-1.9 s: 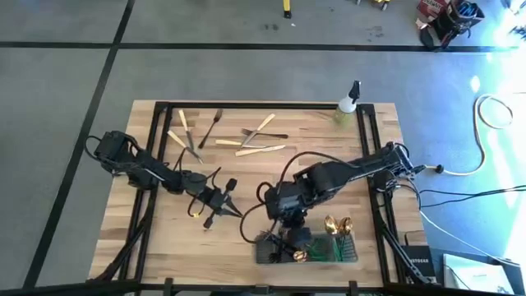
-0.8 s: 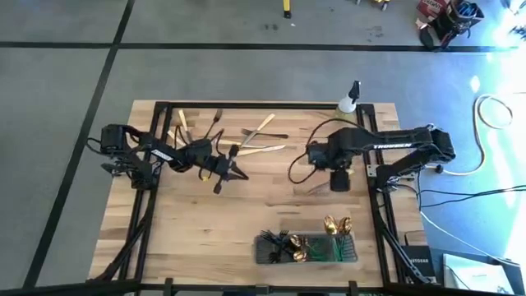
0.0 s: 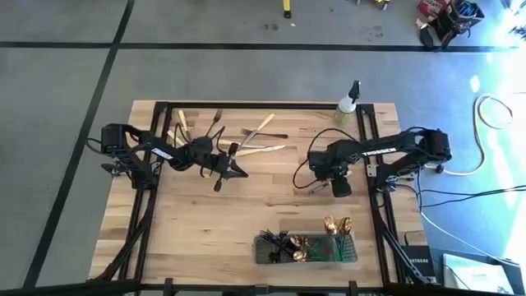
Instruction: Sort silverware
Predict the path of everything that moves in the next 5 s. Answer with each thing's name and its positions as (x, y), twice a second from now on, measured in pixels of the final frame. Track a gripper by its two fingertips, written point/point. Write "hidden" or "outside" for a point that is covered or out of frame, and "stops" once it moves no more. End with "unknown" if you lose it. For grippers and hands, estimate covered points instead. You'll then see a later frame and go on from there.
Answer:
cream-handled knife: (330, 182) (330, 181) (326, 179) (320, 178) (319, 178) (319, 178) (316, 177) (306, 173) (289, 166) (268, 154) (267, 166)
left gripper: (248, 175)/(247, 177) (248, 175)/(247, 177) (248, 176)/(247, 178) (248, 179)/(247, 180) (248, 180)/(247, 182) (248, 180)/(247, 182) (248, 180)/(247, 182) (248, 180)/(247, 182) (248, 181)/(248, 182) (251, 185)/(250, 187) (263, 183)/(260, 190)
right gripper: (324, 174)/(330, 187) (322, 176)/(327, 185) (321, 177)/(322, 182) (318, 177)/(318, 180) (318, 177)/(318, 180) (320, 177)/(320, 180) (318, 175)/(317, 179) (310, 173)/(309, 176) (297, 170)/(296, 173) (277, 172)/(276, 176) (274, 181)/(271, 187)

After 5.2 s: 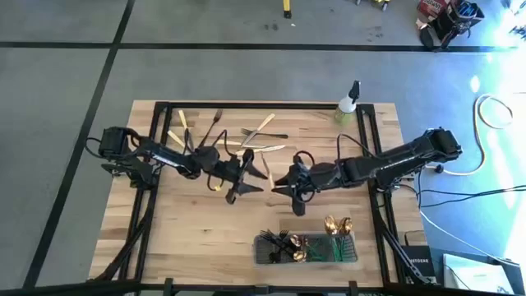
cream-handled knife: (268, 171) (269, 169) (269, 169) (269, 170) (269, 170) (268, 175) (265, 195) (247, 239) (253, 241) stops
left gripper: (268, 178)/(264, 190) (275, 173)/(270, 189) (276, 170)/(273, 186) (276, 171)/(274, 183) (275, 175)/(274, 180) (275, 180)/(274, 184) (272, 199)/(270, 205) (253, 242)/(251, 247) (259, 244)/(257, 249) stops
right gripper: (275, 183)/(271, 190) (274, 178)/(270, 186) (274, 178)/(270, 186) (274, 178)/(271, 186) (274, 177)/(271, 185) (281, 175)/(279, 187) (292, 181)/(291, 194) (295, 192)/(294, 205) (321, 193)/(321, 206) (341, 204)/(342, 214) (340, 232)/(340, 238)

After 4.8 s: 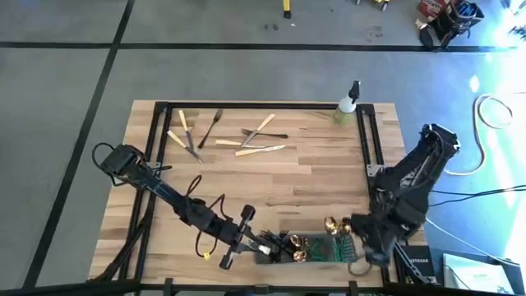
cream-handled knife: (256, 242) (252, 240) (237, 232) (213, 229) (202, 230) (210, 230) stops
grey cutlery caddy: (306, 248) (292, 247) (269, 243) (256, 240) stops
left gripper: (262, 245)/(260, 250) (259, 242)/(257, 247) (244, 235)/(242, 239) (222, 232)/(220, 236) (209, 231)/(208, 237) (210, 225)/(209, 236) (201, 218)/(201, 232) (194, 186)/(199, 197) (198, 144)/(206, 151) (204, 126)/(211, 132) (206, 127)/(216, 129)
right gripper: (348, 220)/(348, 226) (328, 237)/(328, 243) (305, 237)/(305, 243) (293, 233)/(293, 239) (291, 232)/(291, 238) (291, 232)/(291, 238) (293, 232)/(293, 238) (298, 230)/(298, 235) (300, 230)/(301, 236) (298, 229)/(300, 235) (299, 226)/(303, 235)

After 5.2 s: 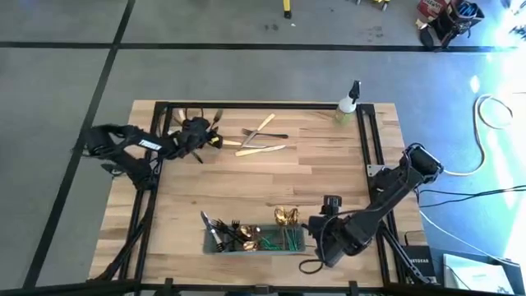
black fork: (210, 128) (210, 128) (211, 128) (213, 129) (216, 130) (222, 128) (228, 128) (233, 135) (238, 146) (242, 151) (247, 156)
left gripper: (205, 130)/(218, 130) (203, 133)/(215, 136) (204, 134)/(213, 136) (208, 135)/(212, 136) (212, 133)/(215, 135) (219, 128)/(222, 130) (228, 125)/(230, 127) (234, 132)/(236, 135) (240, 144)/(241, 146) (244, 149)/(245, 151) (247, 154)/(248, 156)
right gripper: (301, 224)/(305, 235) (302, 225)/(307, 236) (303, 225)/(307, 236) (304, 225)/(308, 235) (314, 210)/(314, 223) (319, 190)/(315, 203) (305, 169)/(300, 178) (284, 152)/(280, 160) (280, 142)/(276, 152) (272, 141)/(266, 152) (263, 140)/(256, 152)

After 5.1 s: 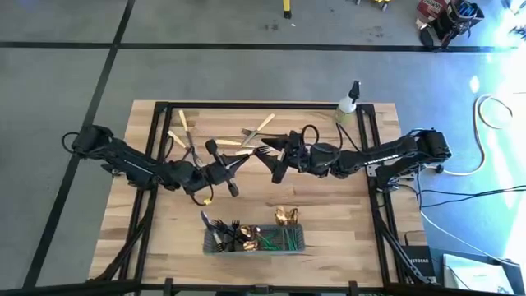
black fork: (247, 157) (247, 157) (246, 157) (246, 156) (242, 157) (238, 170) (236, 200) (239, 218) (238, 226) (233, 230) (231, 232)
left gripper: (248, 155)/(249, 157) (248, 153)/(249, 158) (247, 152)/(250, 158) (247, 151)/(250, 159) (225, 146)/(233, 161) (207, 141)/(215, 158) (197, 137)/(203, 152) (198, 142)/(205, 155) (199, 143)/(206, 156) (202, 146)/(208, 160) (209, 142)/(213, 156)
right gripper: (261, 140)/(254, 152) (259, 143)/(253, 152) (256, 146)/(253, 152) (253, 149)/(252, 152) (251, 147)/(250, 151) (242, 160)/(242, 163) (234, 191)/(234, 194) (236, 211)/(238, 214) (236, 217)/(240, 221) (233, 212)/(242, 225) (240, 215)/(249, 228)

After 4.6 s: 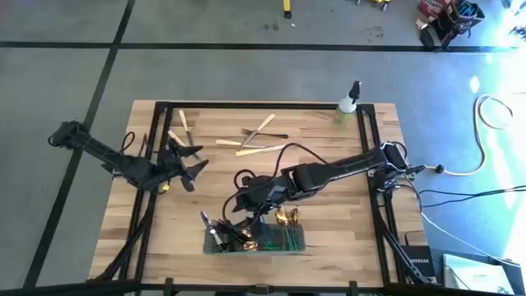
cream-handled knife: (241, 144) (241, 144) (241, 144) (241, 144) (241, 144) (241, 144) (242, 145) (242, 153) (247, 165) (249, 164) (247, 153)
cream-handled knife: (261, 150) (261, 150) (261, 150) (261, 150) (261, 150) (261, 150) (261, 150) (261, 153) (266, 176) stops
left gripper: (203, 146)/(209, 160) (210, 141)/(215, 155) (218, 136)/(220, 149) (225, 132)/(226, 144) (225, 136)/(227, 148) (227, 137)/(228, 147) (227, 142)/(228, 146) (228, 153)/(229, 157) (232, 164)/(233, 169) (234, 164)/(235, 169) (232, 155)/(233, 161)
right gripper: (233, 211)/(242, 225) (242, 216)/(250, 229) (251, 221)/(258, 232) (260, 225)/(266, 235) (294, 206)/(298, 220) (317, 186)/(315, 203) (319, 188)/(316, 205) (318, 189)/(316, 206) (317, 187)/(315, 205) (311, 177)/(308, 192) (294, 180)/(293, 195)

